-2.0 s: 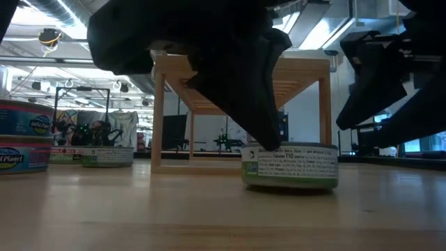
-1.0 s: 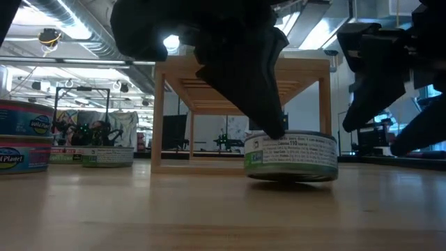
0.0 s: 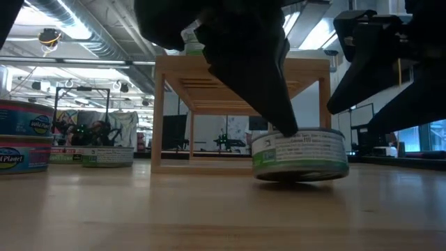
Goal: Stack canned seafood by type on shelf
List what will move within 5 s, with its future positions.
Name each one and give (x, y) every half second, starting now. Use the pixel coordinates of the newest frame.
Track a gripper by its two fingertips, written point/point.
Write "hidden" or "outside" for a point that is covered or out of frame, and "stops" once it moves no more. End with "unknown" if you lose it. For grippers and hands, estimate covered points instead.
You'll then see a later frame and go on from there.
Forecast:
green and white tuna can: (300, 155) (302, 145) stops
robot's left gripper: (291, 131)/(291, 131) (294, 109)/(294, 109) (294, 109)/(294, 109) (294, 109)/(294, 109) (294, 109)/(294, 109) (295, 111)/(295, 111) (295, 111)/(295, 111) (295, 112)/(295, 112) (298, 111)/(298, 111) stops
robot's right gripper: (369, 130)/(331, 110) (344, 118)/(319, 101) (354, 103)/(322, 91) (364, 99)/(326, 88) (364, 99)/(326, 90) (370, 120)/(336, 110) (360, 118)/(330, 106) (360, 125)/(330, 109) (357, 125)/(329, 109) (360, 127)/(330, 110) (360, 132)/(331, 114)

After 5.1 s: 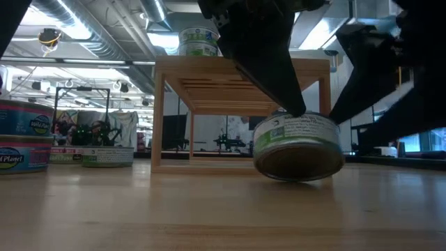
green and white tuna can: (299, 147) (293, 170) (293, 170) (289, 170) (272, 168) (272, 168) (272, 168) (272, 168) (271, 168) (268, 167) (272, 168)
robot's left gripper: (299, 112)/(299, 112) (299, 112)/(299, 112) (290, 104)/(290, 104) (282, 91)/(282, 91) (281, 83)/(281, 83) (261, 111)/(261, 111) (262, 129)/(256, 131) (263, 146)/(255, 152) (256, 157)/(250, 164) (250, 166)/(250, 166) (262, 157)/(262, 157)
robot's right gripper: (361, 143)/(332, 123) (360, 163)/(332, 138) (364, 165)/(333, 140) (376, 169)/(338, 145) (342, 165)/(308, 142) (368, 171)/(317, 143) (377, 176)/(325, 148) (377, 176)/(325, 149) (378, 177)/(326, 149) (378, 177)/(326, 149) (361, 170)/(318, 142)

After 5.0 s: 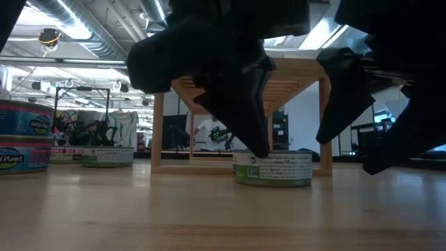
green and white tuna can: (272, 168) (275, 154) (282, 152) (289, 151) (291, 150) (287, 146) (282, 142) (274, 144) (254, 116) (225, 68) (197, 19)
robot's left gripper: (262, 157)/(262, 157) (270, 130)/(270, 130) (272, 130)/(272, 130) (285, 124)/(285, 124) (291, 122)/(291, 122) (292, 120)/(292, 120) (297, 116)/(297, 116) (296, 117)/(296, 117) (266, 73)/(265, 62) outside outside
robot's right gripper: (361, 170)/(318, 142) (338, 154)/(302, 127) (322, 148)/(292, 118) (327, 155)/(300, 118) (331, 174)/(301, 132) (306, 169)/(291, 127) (300, 160)/(291, 134) (300, 160)/(291, 137) (295, 155)/(285, 133) (269, 102)/(262, 86) outside

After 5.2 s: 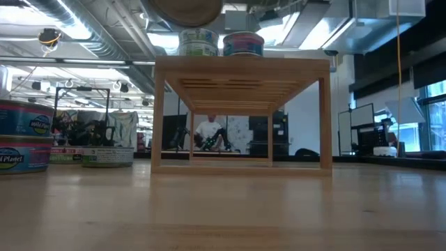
green and white tuna can: (186, 0) (188, 21) (190, 39) (190, 43) (190, 43) (190, 43) (193, 46) (197, 48) stops
robot's left gripper: outside outside outside (163, 7)/(162, 9) (173, 20)/(174, 20) (174, 31)/(174, 31) (176, 36)/(176, 36) (179, 39)/(179, 39) (178, 38)/(178, 39) (158, 13)/(158, 13) outside
robot's right gripper: outside (199, 29)/(198, 15) (200, 42)/(198, 29) (200, 46)/(198, 32) (203, 48)/(200, 35) (203, 49)/(199, 35) (203, 53)/(198, 34) (203, 53)/(198, 32) (201, 28)/(195, 13) (215, 8)/outside (232, 3)/(221, 10)

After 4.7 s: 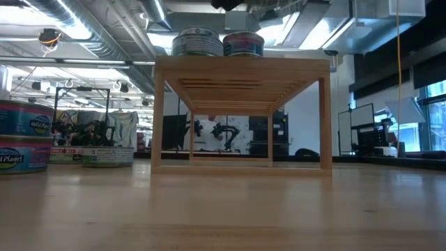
blue and pink salmon can: (14, 118) (14, 118) (14, 118) (14, 118) (14, 118) (14, 118) (13, 118) (12, 117) (8, 105) (3, 97) (1, 98)
robot's left gripper: outside (60, 19)/(60, 19) outside outside outside outside outside outside outside outside outside
robot's right gripper: (224, 9)/(214, 6) (252, 2)/(235, 8) (297, 35)/(279, 35) (232, 46)/(229, 50) (209, 30)/(208, 43) (205, 32)/(205, 44) (203, 29)/(203, 43) (203, 29)/(203, 43) (203, 29)/(203, 43) (199, 27)/(201, 41) (121, 50)/(144, 63)

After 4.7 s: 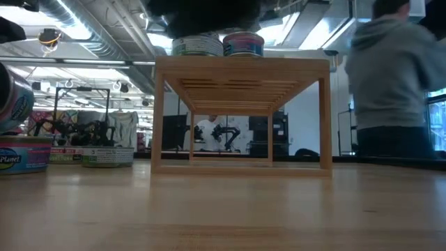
blue and pink salmon can: (1, 98) (1, 98) (1, 98) (8, 99) (19, 100) (28, 102) (24, 102) stops
robot's left gripper: outside outside outside outside outside outside outside outside (27, 17)/(17, 5) (12, 47)/outside (8, 41)/(14, 21)
robot's right gripper: (156, 13)/(170, 35) (119, 58)/(142, 70) (108, 60)/(134, 72) (109, 61)/(135, 73) (109, 61)/(135, 73) (109, 61)/(135, 73) (109, 62)/(135, 73) (115, 67)/(139, 75) (131, 67)/(149, 74) (205, 33)/(206, 40) (226, 45)/(224, 50)

